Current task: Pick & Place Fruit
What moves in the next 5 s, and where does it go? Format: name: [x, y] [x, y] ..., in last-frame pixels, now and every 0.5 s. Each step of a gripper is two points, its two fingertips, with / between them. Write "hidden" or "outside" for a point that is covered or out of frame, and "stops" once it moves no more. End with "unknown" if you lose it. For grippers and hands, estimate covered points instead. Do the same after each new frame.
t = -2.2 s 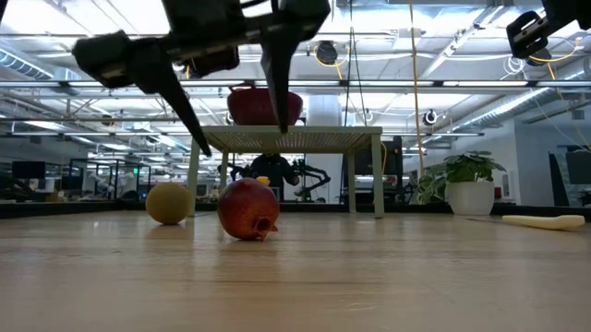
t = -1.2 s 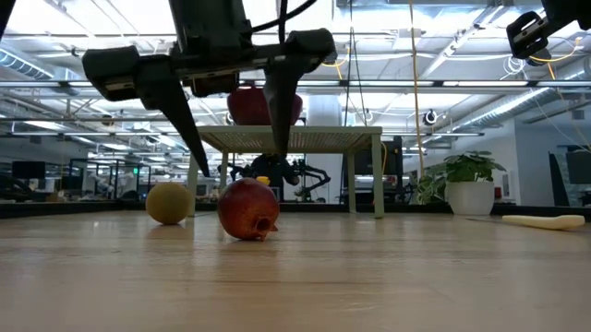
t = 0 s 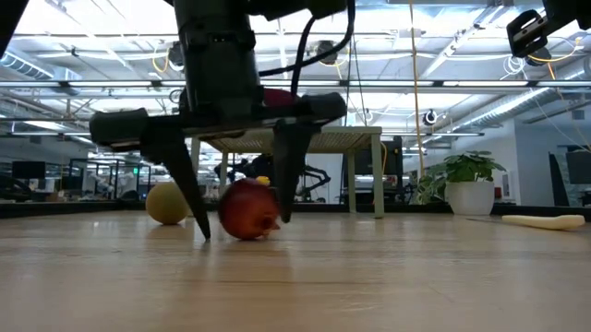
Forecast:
red pomegranate: [248, 209] [248, 209] [248, 209] [255, 193] [290, 111] [267, 11] [259, 50] [246, 73] [249, 83] [252, 91] [251, 95]
robot's left gripper: [215, 236]/[288, 218] [221, 239]/[291, 219] [228, 239]/[296, 218] [242, 236]/[285, 222] [289, 127]/[316, 109] [266, 20]/[283, 10] [262, 61]/[275, 52] [248, 83]/[259, 74] [259, 94]/[270, 84] [260, 103]/[272, 95] [254, 107]/[267, 98]

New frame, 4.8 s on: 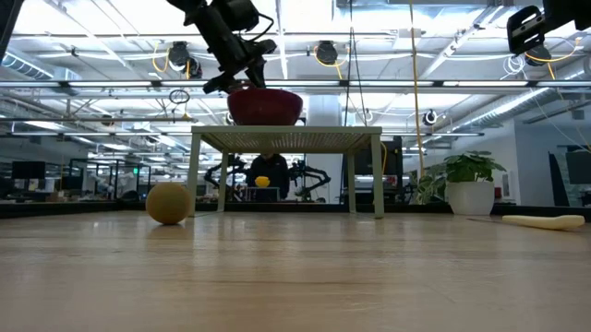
robot's left gripper: [255, 107]/[267, 98] [254, 107]/[268, 98] [255, 107]/[268, 97] [255, 107]/[272, 94] [243, 66]/[258, 49] outside outside [196, 53]/[220, 42] [193, 70]/[232, 55] [189, 74]/[241, 55] [182, 76]/[236, 62]

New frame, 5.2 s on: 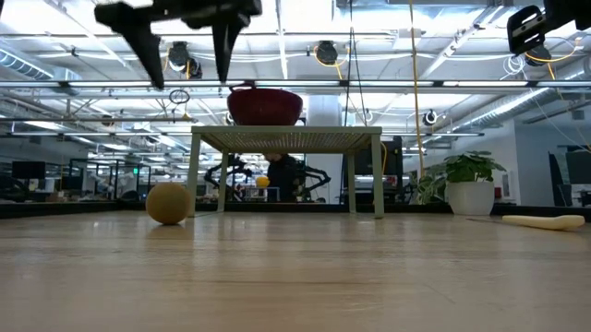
round yellow pear: [168, 203] [168, 203] [168, 203] [168, 203] [168, 203] [168, 203] [157, 203] [199, 149] [235, 87] [271, 25] [276, 4]
robot's left gripper: [160, 90]/[219, 84] [145, 156]/[204, 156] [148, 196]/[205, 194] [147, 226]/[206, 219] [150, 226]/[207, 220] [155, 225]/[211, 219] [160, 224]/[189, 222] [203, 173]/[231, 162] [283, 33]/[300, 9] [292, 2]/outside [286, 13]/outside

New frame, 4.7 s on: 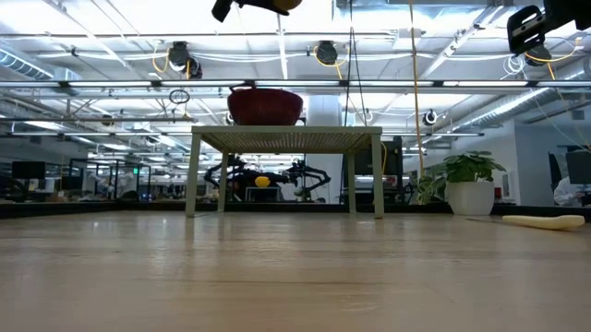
round yellow pear: [285, 0] [270, 7] [272, 25] [278, 57] [279, 71] [276, 73] [273, 75] [270, 77] [269, 79] stops
robot's left gripper: [291, 7]/outside [275, 16]/[290, 3] [275, 32]/[289, 24] [285, 64]/[298, 61] [287, 76]/[296, 75] [285, 79]/[294, 79] [281, 82]/[288, 82] [277, 84]/[285, 84] stops

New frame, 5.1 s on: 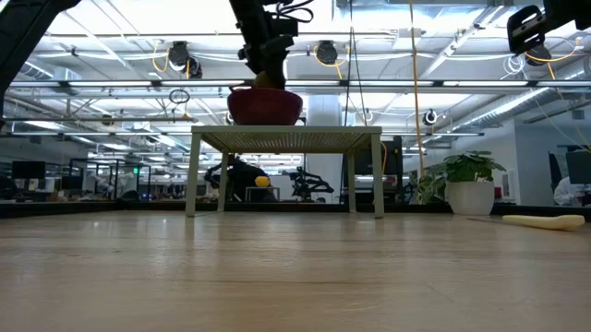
round yellow pear: [268, 84] [265, 93] [265, 93] [273, 93] stops
robot's left gripper: [274, 88]/[284, 89] [273, 87]/[284, 89] [273, 87]/[284, 89] [279, 81]/[290, 83] [279, 67]/[292, 68] [274, 55]/[288, 54] [264, 34]/[280, 25] [261, 33]/[276, 19] [255, 4]/outside outside outside

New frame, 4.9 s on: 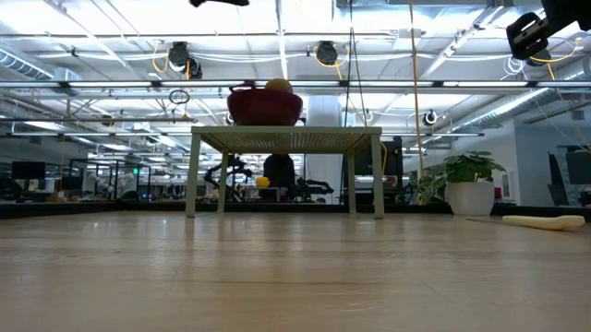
robot's left gripper: [249, 2]/outside outside [167, 22]/outside [149, 30]/outside [142, 44]/[133, 12] [141, 47]/[133, 14] [141, 47]/[133, 14] [141, 47]/[132, 14] [139, 51]/[131, 19] [140, 50]/[131, 18] [139, 47]/[127, 13]

